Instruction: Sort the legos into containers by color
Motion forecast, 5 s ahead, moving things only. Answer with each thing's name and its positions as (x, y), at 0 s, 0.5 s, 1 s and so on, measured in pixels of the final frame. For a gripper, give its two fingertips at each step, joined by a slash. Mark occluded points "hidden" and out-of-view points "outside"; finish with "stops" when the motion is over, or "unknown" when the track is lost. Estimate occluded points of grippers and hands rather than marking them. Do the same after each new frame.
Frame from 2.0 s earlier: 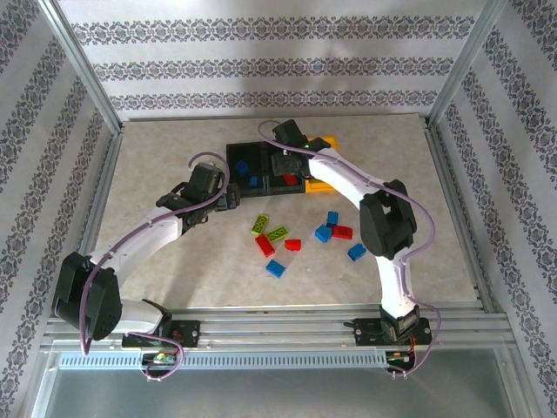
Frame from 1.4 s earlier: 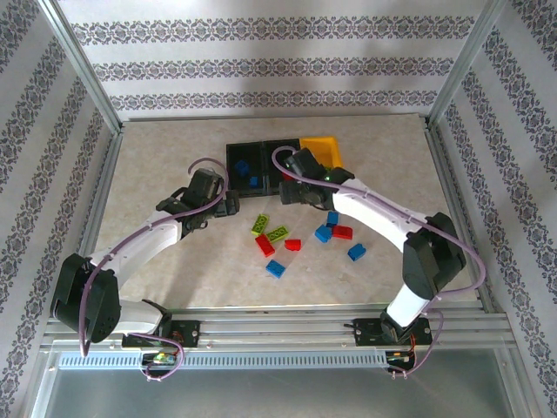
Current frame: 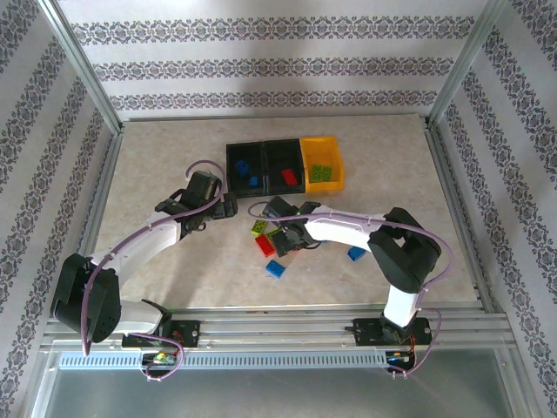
small red lego brick: (293, 245) (296, 245) (298, 246) hidden hidden hidden hidden hidden hidden (278, 174) (278, 174)
robot's left gripper: (199, 208)/(229, 203) (199, 208)/(229, 203) (200, 208)/(230, 203) (199, 208)/(230, 203) (199, 208)/(229, 203) (198, 208)/(228, 202) (196, 209)/(227, 203) (196, 209)/(226, 203) (207, 214)/(237, 210) (236, 241)/(266, 246) (249, 248)/(278, 256)
robot's right gripper: (284, 247)/(306, 238) (291, 241)/(307, 235) (291, 248)/(304, 244) (294, 245)/(301, 243) (283, 200)/(289, 199) (280, 176)/(286, 175) (278, 176)/(286, 175) (275, 175)/(287, 175) (275, 170)/(295, 169) (298, 190)/(329, 192) (318, 197)/(349, 202)

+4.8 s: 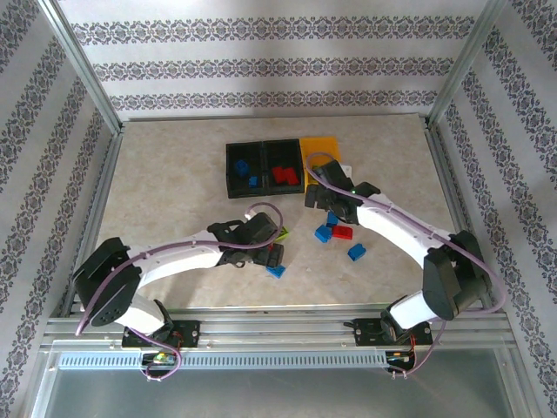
robot's left gripper: (245, 247)/(275, 255) (252, 249)/(281, 256) (249, 254)/(278, 263) (239, 263)/(268, 273) (245, 266)/(272, 281) (250, 276)/(269, 293) (256, 274)/(272, 287) (259, 275)/(270, 285) (258, 256)/(270, 264) (244, 196)/(257, 198) (239, 163)/(252, 165)
robot's right gripper: (314, 196)/(345, 200) (323, 199)/(354, 205) (324, 200)/(355, 206) (324, 200)/(355, 206) (323, 199)/(354, 205) (324, 198)/(355, 205) (323, 199)/(354, 206) (323, 198)/(354, 205) (329, 203)/(360, 210) (339, 206)/(369, 216) (342, 207)/(372, 218)

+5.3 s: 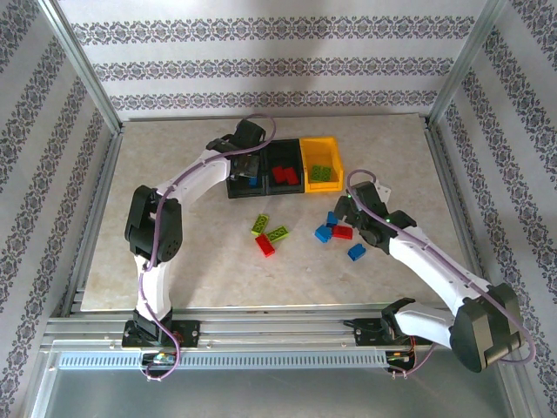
lime green lego brick: (278, 234) (278, 234) (278, 234) (278, 234) (278, 234) (278, 234) (278, 237) (279, 241) (283, 247) (288, 248) (291, 247)
robot's left gripper: (235, 164)/(249, 167) (232, 165)/(251, 168) (222, 165)/(252, 169) (207, 172)/(239, 173) (195, 181)/(227, 179) stops
robot's right gripper: (345, 207)/(375, 219) (347, 213)/(376, 226) (346, 215)/(375, 227) (338, 218)/(367, 229) (304, 217)/(332, 220) (281, 218)/(307, 219) (274, 224)/(300, 224) (275, 231)/(301, 229) (275, 245)/(303, 241) (284, 248)/(297, 246) (291, 229)/(298, 229)

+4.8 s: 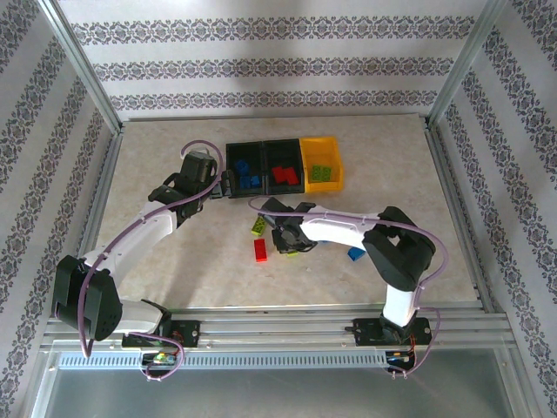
lime green lego brick: (291, 247) hidden hidden (322, 171) stops
robot's left gripper: (194, 183)/(226, 179) (192, 186)/(224, 182) (191, 208)/(222, 203) (194, 219)/(224, 213) (202, 223)/(232, 219) (218, 233)/(247, 233) (246, 245)/(271, 248) (250, 247)/(272, 251) (250, 250)/(268, 253) (252, 251)/(261, 253) (253, 238)/(262, 240)
robot's right gripper: (286, 245)/(293, 244) (309, 204)/(316, 205) (323, 173)/(330, 173) (319, 163)/(328, 163) (316, 164)/(330, 163) (317, 162)/(337, 162) (317, 170)/(347, 172) (331, 184)/(362, 189) (335, 190)/(366, 197) (341, 199)/(372, 206) (345, 203)/(376, 212)

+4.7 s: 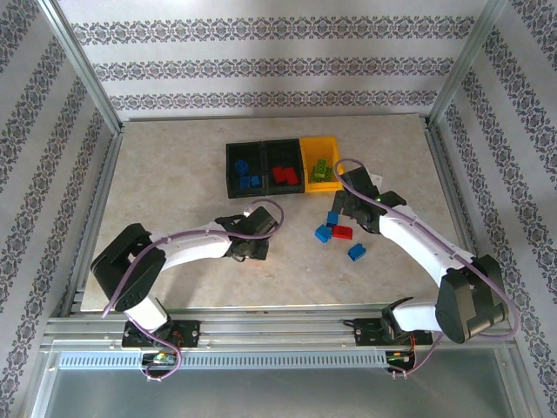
robot's left gripper: (252, 248)/(261, 250) (257, 227)/(266, 229) (279, 176)/(287, 179) (279, 161)/(287, 163) (275, 161)/(287, 164) (272, 165)/(288, 169) (280, 192)/(302, 200) (305, 218)/(323, 234) (314, 221)/(330, 238) (315, 227)/(326, 238) (311, 229)/(320, 238)
robot's right gripper: (343, 203)/(375, 211) (345, 203)/(376, 213) (349, 208)/(380, 218) (352, 209)/(383, 220) (352, 212)/(383, 223) (353, 211)/(383, 223) (356, 211)/(386, 223) stops

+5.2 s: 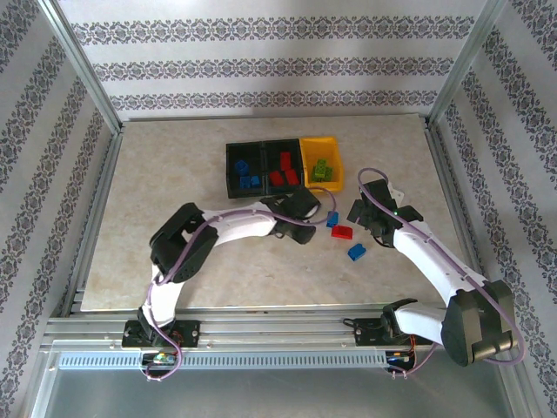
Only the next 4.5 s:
robot's left gripper: (297, 226)/(307, 233) (245, 189)/(258, 191) (238, 162)/(251, 164) (237, 162)/(254, 164) (236, 160)/(254, 162) (268, 175)/(289, 179) (306, 197)/(327, 204) (323, 205)/(342, 215) (321, 210)/(336, 219) (321, 212)/(329, 217)
robot's right gripper: (360, 213)/(390, 227) (359, 213)/(389, 227) (360, 213)/(389, 227) (359, 214)/(389, 228) (359, 214)/(389, 228) (360, 214)/(389, 229) (369, 221)/(397, 237) (376, 226)/(403, 244) stops

